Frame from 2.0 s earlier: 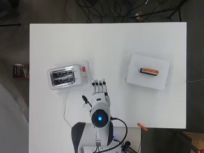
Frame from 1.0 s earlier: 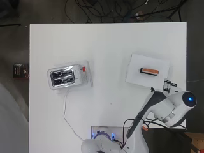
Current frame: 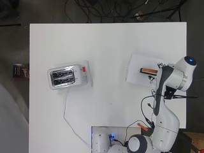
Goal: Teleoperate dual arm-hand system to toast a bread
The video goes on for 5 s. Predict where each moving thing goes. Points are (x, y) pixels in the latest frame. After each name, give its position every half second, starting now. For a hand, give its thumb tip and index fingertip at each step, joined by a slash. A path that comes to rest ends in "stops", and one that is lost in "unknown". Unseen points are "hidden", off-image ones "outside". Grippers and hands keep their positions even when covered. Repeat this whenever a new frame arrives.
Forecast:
slice of bread: (149, 72) (149, 72) (130, 72) (98, 70) (65, 69) (60, 70) (56, 68) (54, 67) (58, 73) (60, 71) (61, 69)
five-fingered robot hand: (149, 76)/(158, 65) (150, 76)/(155, 68) (132, 75)/(134, 68) (100, 73)/(100, 66) (68, 71)/(67, 64) (62, 70)/(61, 64) (59, 72)/(63, 56) (55, 73)/(55, 60) (62, 81)/(62, 67) (63, 75)/(66, 66) (67, 64)/(72, 52)

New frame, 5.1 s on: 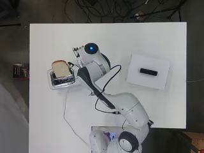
slice of bread: (62, 69) (62, 69) (60, 70) (60, 69) (60, 70) (61, 76) (62, 79) (62, 79) (62, 75) (62, 72) (64, 69)
white two-slot toaster: (67, 76) (67, 76) (67, 76) (67, 76) (67, 76) (67, 76) (67, 76) (67, 76) (67, 74) (67, 72) (68, 71)
five-fingered robot hand: (69, 63)/(73, 49) (62, 67)/(62, 54) (61, 75)/(63, 63) (67, 68)/(71, 56) (65, 60)/(69, 47) (62, 76)/(63, 65) (62, 82)/(65, 73) (60, 78)/(67, 72) (60, 76)/(65, 70) (61, 74)/(63, 68) (63, 71)/(66, 60)

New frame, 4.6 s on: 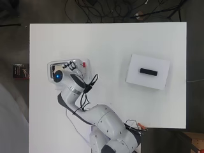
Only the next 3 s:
slice of bread: (62, 71) (64, 69) (66, 67) stops
five-fingered robot hand: (61, 74)/(63, 67) (64, 70)/(67, 59) (67, 66)/(71, 50) (80, 63)/(87, 47) (87, 63)/(93, 49) (87, 65)/(93, 54) (76, 72)/(80, 58)

